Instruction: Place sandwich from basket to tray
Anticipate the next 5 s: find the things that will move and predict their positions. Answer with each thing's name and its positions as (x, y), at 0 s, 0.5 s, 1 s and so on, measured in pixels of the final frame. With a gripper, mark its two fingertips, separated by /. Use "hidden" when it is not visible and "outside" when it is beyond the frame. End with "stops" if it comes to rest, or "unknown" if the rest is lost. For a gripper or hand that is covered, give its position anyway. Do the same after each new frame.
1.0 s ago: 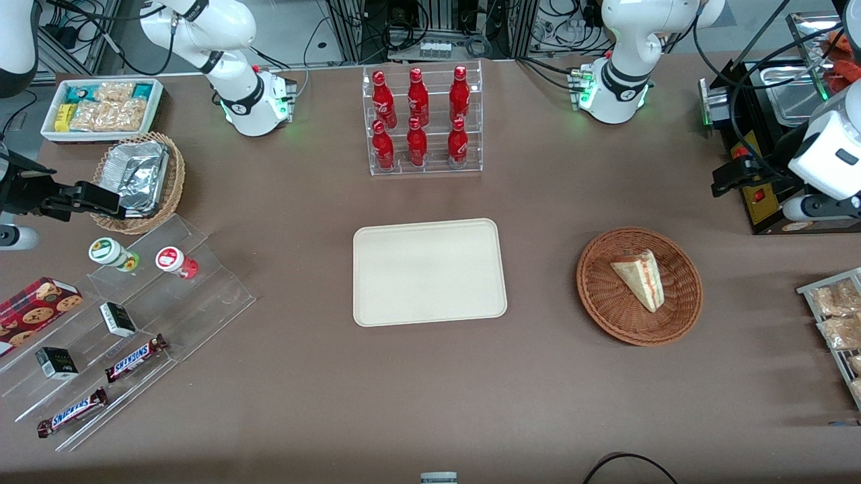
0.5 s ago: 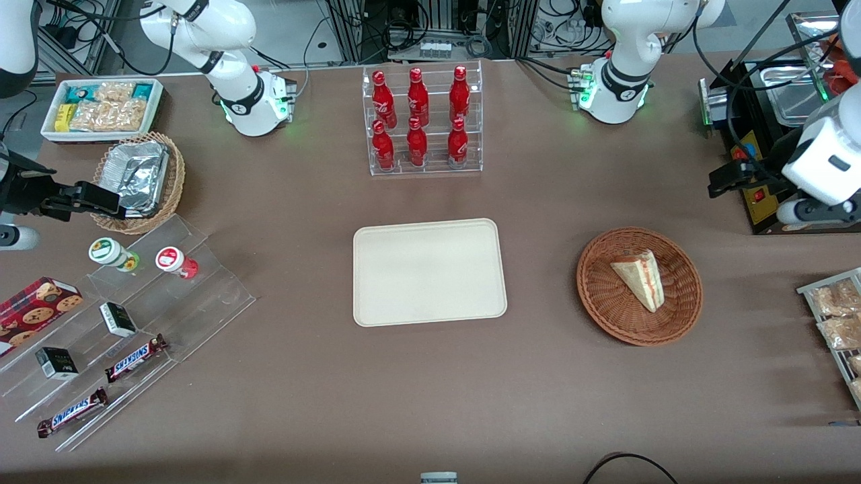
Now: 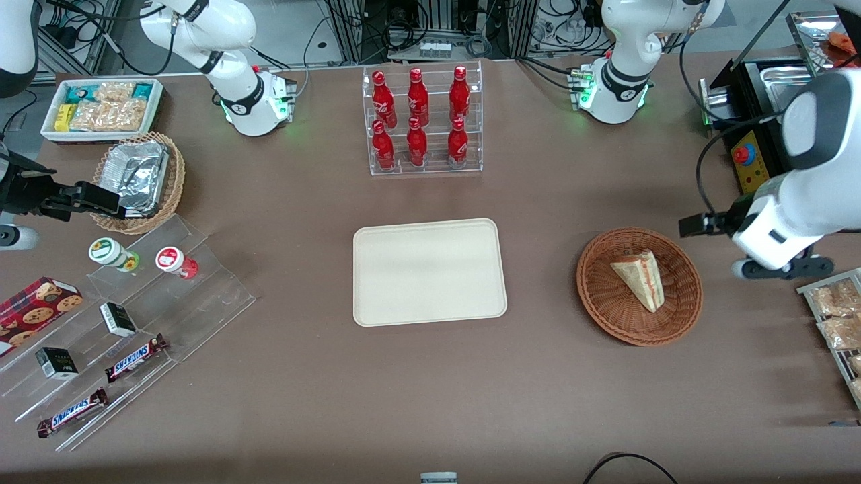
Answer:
triangular sandwich: (640, 278) (640, 278) (640, 278) (640, 278) (640, 278) (640, 278) (640, 278) (640, 277) (633, 274) (593, 272) (544, 270)
gripper: (683, 232)/(731, 229) (665, 255)/(708, 249) (656, 270)/(695, 256) (646, 274)/(679, 256) (639, 277)/(667, 256) (636, 278)/(662, 256) (630, 279)/(654, 258) (637, 272)/(644, 266) (634, 263)/(639, 259) (591, 255)/(597, 253) (540, 251)/(546, 250)

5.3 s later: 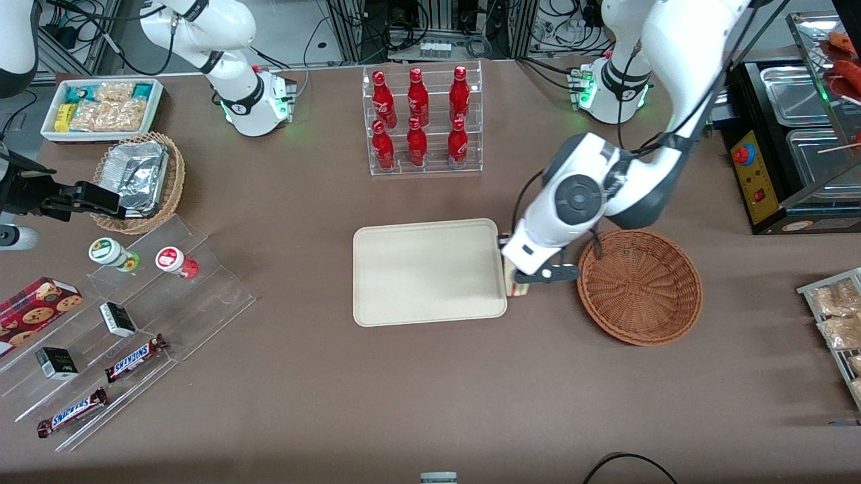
triangular sandwich: (515, 269) (490, 271) (465, 274) (450, 274) (442, 275) stops
gripper: (517, 250)/(523, 249) (494, 249)/(500, 249) (469, 258)/(475, 257) (446, 258)/(452, 258) (442, 260)/(447, 260) (440, 262)/(446, 261) (431, 263)/(455, 259) (424, 270)/(461, 264) (439, 279)/(479, 272) (505, 285)/(550, 277) (576, 281)/(623, 276)

